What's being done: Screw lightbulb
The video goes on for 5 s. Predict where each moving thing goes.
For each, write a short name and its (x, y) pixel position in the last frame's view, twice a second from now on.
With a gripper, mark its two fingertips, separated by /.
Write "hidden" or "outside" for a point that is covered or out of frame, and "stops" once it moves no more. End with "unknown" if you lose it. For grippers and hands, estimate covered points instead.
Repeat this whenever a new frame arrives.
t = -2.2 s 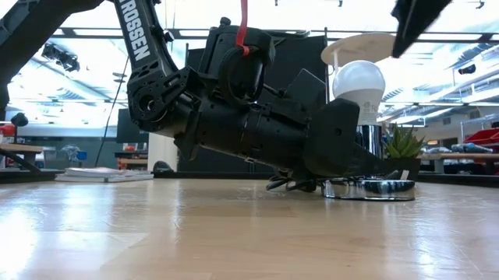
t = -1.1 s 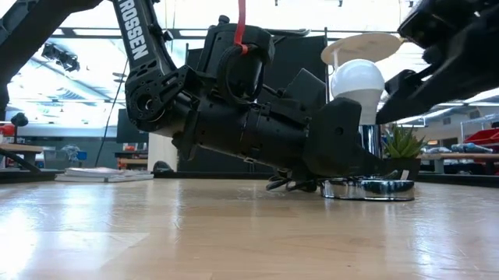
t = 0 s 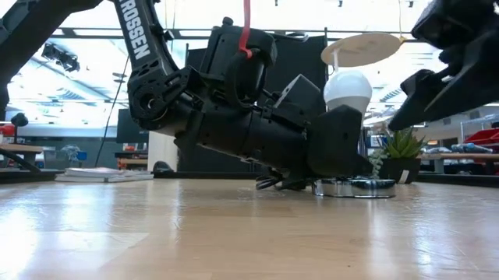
white light bulb: (348, 99) (352, 94) (353, 94) (354, 94) (354, 94) (352, 95) (354, 92) stops
chrome lamp base with socket: (350, 169) (357, 169) (358, 169) (359, 169) (359, 169) (356, 169) (360, 169) (363, 169) (357, 169) (359, 169) (361, 169)
robot's left gripper: (351, 176)/(370, 175) (357, 174)/(376, 174) (353, 176)/(373, 176) (357, 175)/(377, 175) (356, 175)/(376, 175) (357, 175)/(377, 176) (354, 174)/(374, 175) (353, 174)/(373, 174) (356, 173)/(375, 174) (361, 174)/(381, 174) (364, 173)/(383, 174)
robot's right gripper: (421, 117)/(389, 127) (376, 107)/(355, 121) (418, 123)/(388, 134) (384, 107)/(361, 121) (396, 118)/(376, 129) (417, 86)/(377, 114) (380, 112)/(364, 124) (446, 73)/(392, 109) (396, 125)/(376, 133) (404, 89)/(369, 98) (390, 94)/(341, 102)

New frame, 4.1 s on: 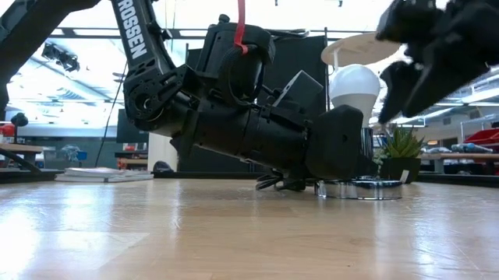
robot's right gripper: (404, 118)/(381, 123) (405, 93)/(366, 103) (392, 96)/(340, 106) (385, 118)/(335, 125) (380, 117)/(345, 124) (366, 118)/(350, 125) (339, 120)/(353, 126) (339, 116)/(349, 123) (329, 69)/(329, 88) (385, 53)/(371, 68) (404, 84)/(362, 90)

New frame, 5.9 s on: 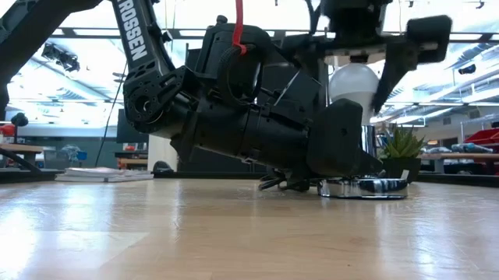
robot's right gripper: (376, 110)/(320, 108) (373, 126)/(333, 127) (368, 124)/(340, 129) (347, 122)/(354, 131) (338, 122)/(353, 132) (355, 102)/(348, 118) (386, 96)/(325, 104) (377, 104)/(324, 107) (373, 113)/(332, 117) (364, 111)/(338, 119) (352, 108)/(353, 120)

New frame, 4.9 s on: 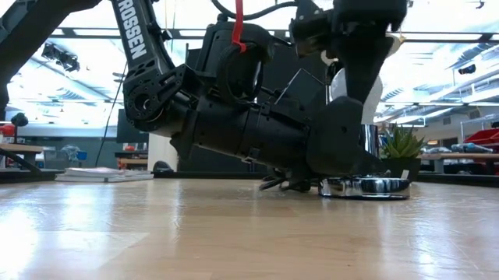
robot's right gripper: (355, 109)/(349, 120) (345, 108)/(357, 120) (371, 97)/(338, 110) (381, 117)/(331, 118) (367, 116)/(337, 121) (350, 115)/(352, 124) (348, 106)/(350, 120) (381, 114)/(330, 115) (371, 122)/(341, 125) (352, 121)/(356, 127) (354, 118)/(363, 128)

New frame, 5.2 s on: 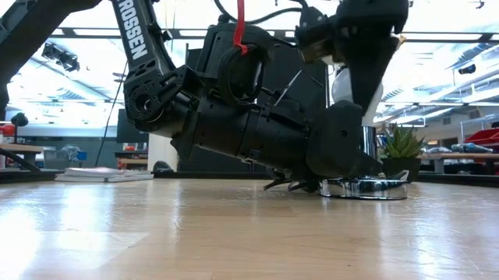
white light bulb: (357, 95) (356, 95) (356, 95) (359, 93) (363, 92) (363, 92) (356, 92) (359, 92) (364, 91) stops
chrome lamp base with socket: (361, 168) (361, 168) (361, 168) (363, 167) (364, 165) (365, 164) (362, 163) (365, 165) (369, 168) stops
robot's left gripper: (358, 172)/(378, 171) (359, 170)/(378, 169) (360, 168)/(379, 166) (360, 169)/(380, 167) (361, 168)/(380, 166) (360, 167)/(380, 164) (359, 166)/(379, 162) (359, 170)/(378, 167) (356, 171)/(379, 170) (361, 152)/(388, 147) (350, 140)/(374, 137)
robot's right gripper: (361, 113)/(359, 126) (388, 108)/(334, 111) (376, 116)/(318, 115) (379, 116)/(338, 120) (367, 116)/(349, 125) (344, 115)/(363, 126) (337, 114)/(365, 126) (331, 103)/(342, 115) (382, 45)/(376, 61) (413, 117)/(403, 129) (418, 130)/(399, 140)

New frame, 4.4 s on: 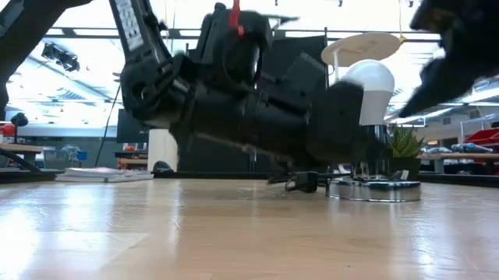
black power cord with switch: (299, 180) (293, 176) (289, 173) (284, 176) (279, 181) stops
robot's left gripper: (364, 158)/(390, 154) (351, 141)/(375, 138) (348, 132)/(372, 131) (336, 117)/(361, 118) (340, 104)/(369, 102) (327, 114)/(353, 116) (315, 79)/(335, 80) (317, 61)/(326, 56) (326, 54)/(319, 58) (339, 20)/(351, 9) (371, 47)/(384, 42)
robot's right gripper: (409, 101)/(399, 113) (418, 133)/(402, 145) (406, 138)/(388, 140) (384, 155)/(370, 157) (360, 161)/(353, 161) (359, 162)/(353, 162) (359, 164)/(353, 163) (360, 166)/(354, 165) stops

